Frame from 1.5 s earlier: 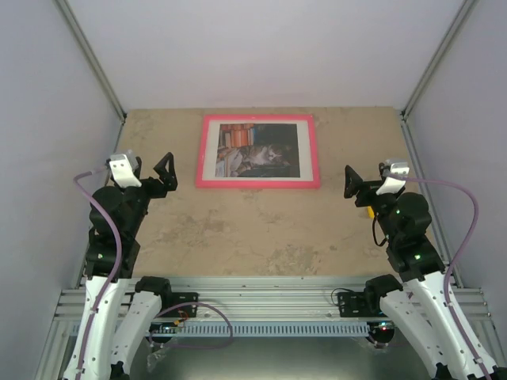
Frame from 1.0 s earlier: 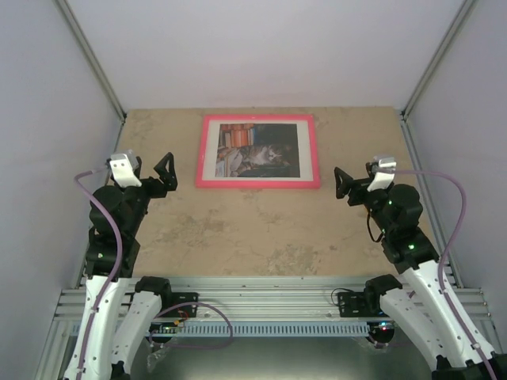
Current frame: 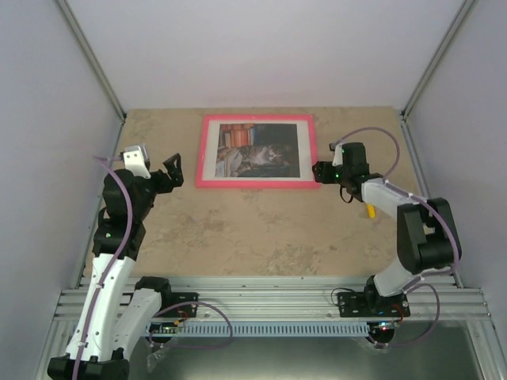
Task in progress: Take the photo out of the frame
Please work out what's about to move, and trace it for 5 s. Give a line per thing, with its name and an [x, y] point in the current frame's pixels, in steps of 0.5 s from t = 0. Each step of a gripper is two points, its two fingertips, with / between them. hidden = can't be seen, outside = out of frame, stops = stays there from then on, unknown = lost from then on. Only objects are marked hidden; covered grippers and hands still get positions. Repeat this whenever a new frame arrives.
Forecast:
pink picture frame: [258, 150] [259, 155] [259, 160] [260, 169] [261, 176] [261, 177] [261, 177] [261, 177] [259, 179] [255, 176] [255, 176]
robot's left gripper: [148, 160]/[179, 155] [149, 161]/[179, 156] [150, 161]/[179, 156] [162, 165]/[189, 158] [174, 186]/[199, 177] [184, 198]/[206, 194] [190, 201]/[205, 199] [198, 201]/[206, 200] [198, 200]/[203, 199] [191, 193]/[197, 192] [190, 192]/[196, 192]
robot's right gripper: [313, 168]/[332, 168] [310, 169]/[322, 169] [313, 172]/[319, 172] [318, 185]/[324, 185] [319, 194]/[326, 194] [314, 186]/[327, 187] [308, 188]/[324, 188] [301, 189]/[318, 187] [281, 194]/[301, 183] [248, 226]/[263, 200] [241, 228]/[250, 205]

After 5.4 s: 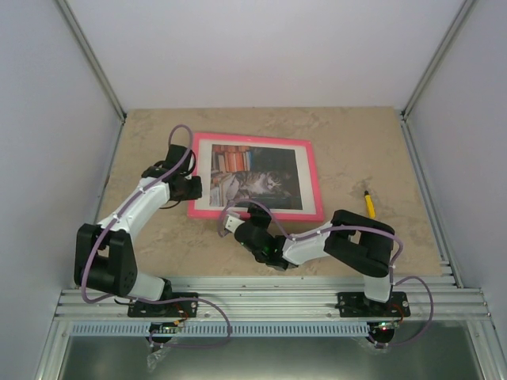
pink picture frame: [255, 176] [256, 174] [257, 169] [260, 157] [272, 141] [280, 144] [273, 164] [266, 179] [261, 182] [259, 183] [257, 185]
robot's left gripper: [190, 192]/[196, 191] [189, 188]/[195, 187] [160, 164]/[180, 158] [129, 163]/[156, 152] [134, 163]/[161, 152] [171, 175]/[190, 163] [201, 206]/[213, 191] [206, 219]/[214, 201] [212, 218]/[214, 206] [209, 219]/[209, 210] [210, 217]/[210, 212]
robot's right gripper: [246, 217]/[252, 201] [252, 208]/[253, 203] [254, 196]/[256, 191] [259, 179]/[264, 173] [285, 147]/[292, 143] [299, 149]/[305, 149] [298, 169]/[301, 173] [296, 183]/[298, 187] [292, 186]/[294, 191] [289, 187]/[291, 192] [288, 189]/[290, 194]

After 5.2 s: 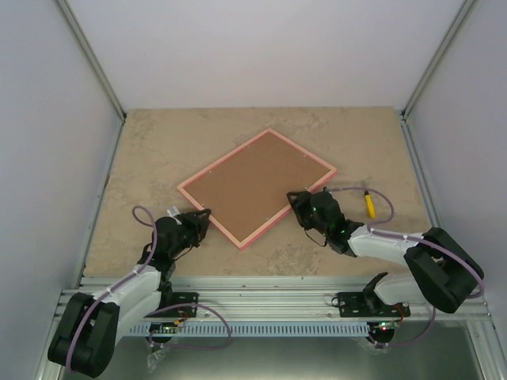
robot's left gripper: [209, 215]/[209, 210] [208, 216]/[209, 212] [209, 217]/[211, 213] [209, 220]/[211, 216] [200, 225]/[209, 215] [199, 204]/[213, 194] [196, 197]/[217, 186] [180, 180]/[205, 166] [163, 155]/[194, 148] [160, 166]/[192, 162] [159, 165]/[190, 161]
robot's right gripper: [289, 194]/[294, 205] [305, 191]/[320, 205] [304, 160]/[327, 164] [299, 169]/[321, 169] [302, 185]/[323, 187] [307, 199]/[328, 203] [307, 209]/[328, 213] [322, 187]/[347, 192] [356, 180]/[381, 192] [360, 198]/[379, 208] [361, 203]/[371, 208]

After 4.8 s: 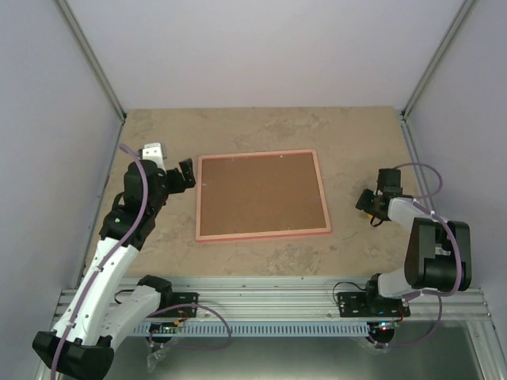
yellow screwdriver: [368, 201] [365, 200] [354, 194] [326, 177] [288, 183] [262, 190] [252, 195] [249, 197] [243, 199] stops
robot's left gripper: [159, 165]/[190, 161] [159, 165]/[191, 161] [162, 166]/[193, 161] [188, 172]/[213, 166] [216, 186]/[234, 178] [235, 187]/[248, 180] [243, 187]/[249, 182] [246, 186]/[247, 185] [236, 191]/[237, 189] stops
robot's right gripper: [361, 201]/[375, 208] [359, 201]/[368, 205] [355, 201]/[359, 203] [327, 184]/[331, 184] [287, 187]/[291, 185] [263, 197]/[266, 195] [253, 202]/[256, 199] [252, 203]/[255, 201] [249, 212]/[258, 200] [243, 209]/[251, 199] [242, 202]/[246, 197]

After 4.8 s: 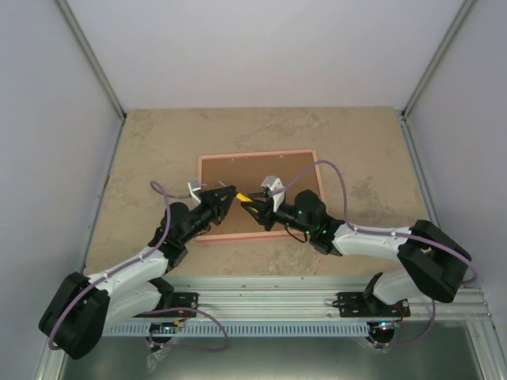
pink picture frame: [261, 194] [261, 194] [261, 194] [261, 194] [261, 194] [271, 195] [281, 195] [284, 196] stops
yellow screwdriver: [242, 197] [241, 196] [252, 196] [257, 199] [257, 199] [257, 199] [257, 199] [253, 200] [245, 201] [242, 201] [240, 200]
robot's left gripper: [235, 190]/[235, 187] [234, 191]/[233, 187] [215, 188]/[224, 178] [190, 196]/[208, 187] [192, 200]/[207, 195] [213, 203]/[220, 202] [224, 205]/[230, 204] [219, 208]/[228, 206] stops
robot's right gripper: [242, 204]/[247, 197] [243, 201]/[246, 198] [253, 200]/[257, 197] [259, 203]/[263, 200] [259, 203]/[263, 200] [259, 203]/[263, 200] [259, 202]/[263, 199] [256, 204]/[260, 201] [248, 204]/[251, 202] [242, 204]/[246, 202] [241, 203]/[244, 201]

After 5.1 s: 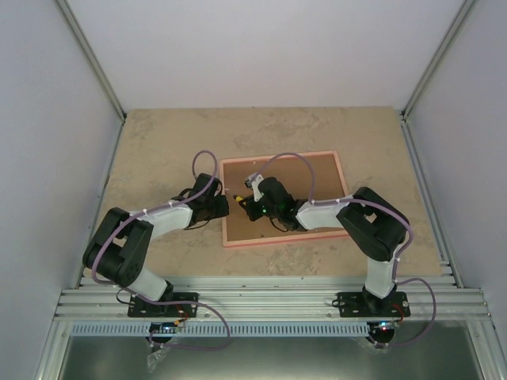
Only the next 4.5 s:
pink picture frame: [285, 198] [286, 200] [286, 202] [286, 202] [286, 202] [279, 204] [274, 205] stops
yellow screwdriver: [240, 200] [240, 198] [242, 198] [243, 198] [245, 200] [258, 197] [269, 193] [276, 191] stops
robot's left gripper: [222, 208]/[226, 207] [222, 209]/[226, 208] [221, 211]/[225, 210] [221, 211]/[225, 211] [221, 212]/[225, 211] [217, 216]/[221, 214] [218, 227]/[222, 223] [208, 203]/[226, 196] [210, 168]/[233, 170] [213, 168]/[234, 172]
robot's right gripper: [241, 202]/[244, 200] [240, 200]/[244, 198] [243, 201]/[247, 200] [243, 202]/[247, 200] [245, 204]/[249, 202] [258, 199]/[263, 197] [271, 198]/[275, 197] [275, 195]/[280, 193] [280, 194]/[284, 192] [280, 194]/[284, 192]

